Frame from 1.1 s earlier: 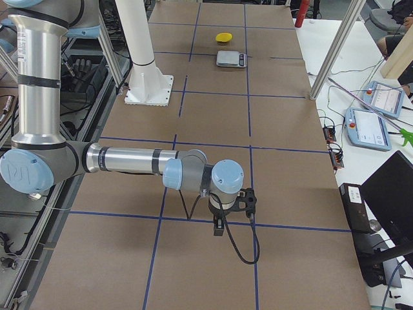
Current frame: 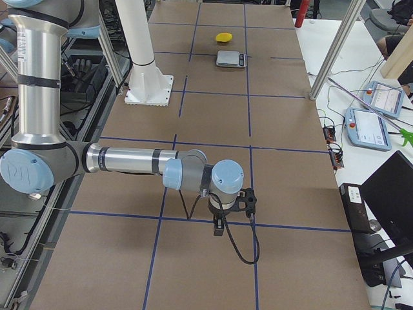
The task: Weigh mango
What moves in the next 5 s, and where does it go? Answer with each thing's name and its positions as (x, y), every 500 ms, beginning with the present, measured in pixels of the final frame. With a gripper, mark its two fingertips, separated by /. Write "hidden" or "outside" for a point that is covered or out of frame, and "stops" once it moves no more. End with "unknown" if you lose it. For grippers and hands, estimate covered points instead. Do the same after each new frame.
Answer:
yellow mango: (224, 37) (224, 37) (224, 37) (224, 37) (224, 37) (224, 36) (227, 26) (230, 31) (231, 44) (228, 53) (227, 56)
right gripper: outside outside (233, 27)/(233, 23) (230, 31)/(230, 27) (227, 36)/(227, 32) (225, 40)/(225, 36) (227, 29)/(227, 26) (231, 35)/(231, 31) (232, 48)/(232, 44) (229, 56)/(229, 52) (229, 58)/(229, 53)

